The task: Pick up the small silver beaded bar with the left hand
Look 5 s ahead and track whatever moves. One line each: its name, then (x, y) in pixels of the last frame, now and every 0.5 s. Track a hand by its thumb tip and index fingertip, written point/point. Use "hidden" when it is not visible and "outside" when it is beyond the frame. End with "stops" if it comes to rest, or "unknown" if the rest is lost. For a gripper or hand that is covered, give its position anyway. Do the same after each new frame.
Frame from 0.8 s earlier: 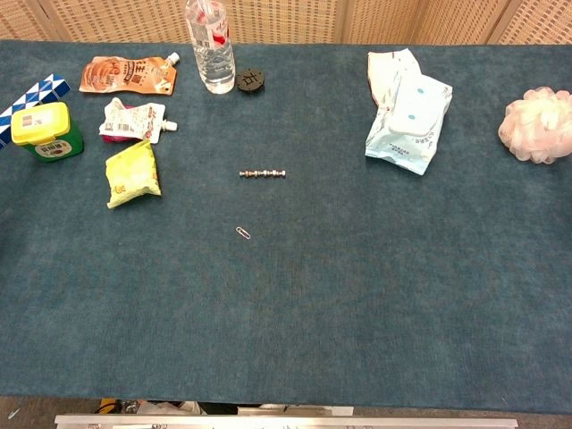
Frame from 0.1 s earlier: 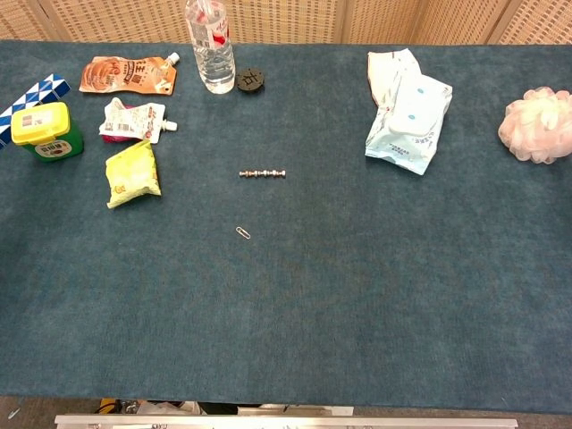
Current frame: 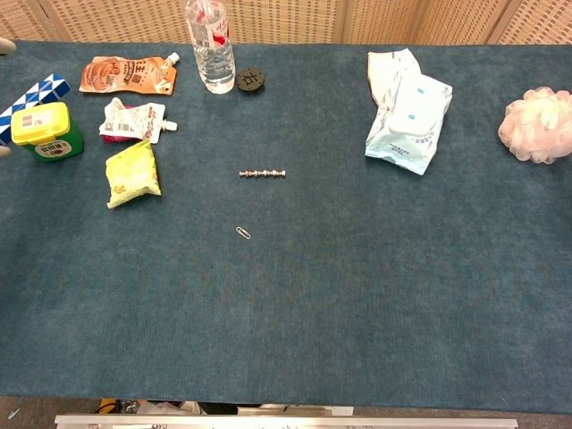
silver beaded bar: (262, 173) (262, 173) (262, 173) (262, 173) (262, 173) (262, 173) (262, 172) (262, 171) (261, 172) (254, 172) (245, 169)
left robot hand: (9, 151)/(15, 47) (134, 147)/(159, 86) (182, 161)/(198, 120) (220, 171)/(226, 145) (239, 173)/(241, 154) (251, 178)/(253, 160) (255, 178)/(254, 165) (254, 175)/(251, 167) (253, 176)/(248, 168) (245, 173)/(241, 166) (235, 169)/(231, 162)

